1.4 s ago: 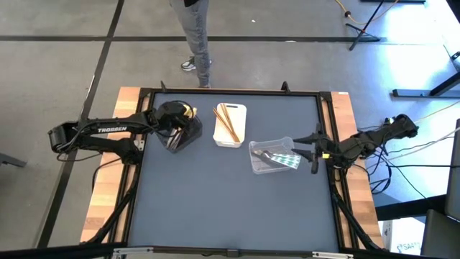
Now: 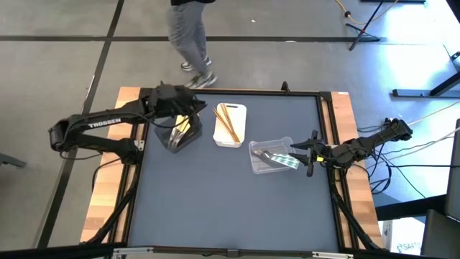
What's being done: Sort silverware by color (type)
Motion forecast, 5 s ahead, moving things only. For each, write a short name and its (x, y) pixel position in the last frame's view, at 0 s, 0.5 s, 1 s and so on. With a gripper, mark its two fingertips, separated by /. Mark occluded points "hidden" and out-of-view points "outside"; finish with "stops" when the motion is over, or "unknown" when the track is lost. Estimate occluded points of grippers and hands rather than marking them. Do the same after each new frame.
robot's left gripper: (205, 103)/(207, 105) (197, 111)/(197, 111) (181, 128)/(181, 128) (178, 139)/(178, 139) (178, 144)/(178, 144) (180, 149)/(180, 149) (182, 149)/(182, 149) stops
robot's right gripper: (289, 154)/(290, 146) (289, 154)/(290, 147) (289, 154)/(290, 147) (294, 151)/(294, 144) (292, 152)/(293, 145) (292, 153)/(292, 146) (292, 153)/(292, 146) (291, 153)/(292, 146) (291, 153)/(292, 145) (291, 149)/(293, 141) (289, 139)/(291, 132)

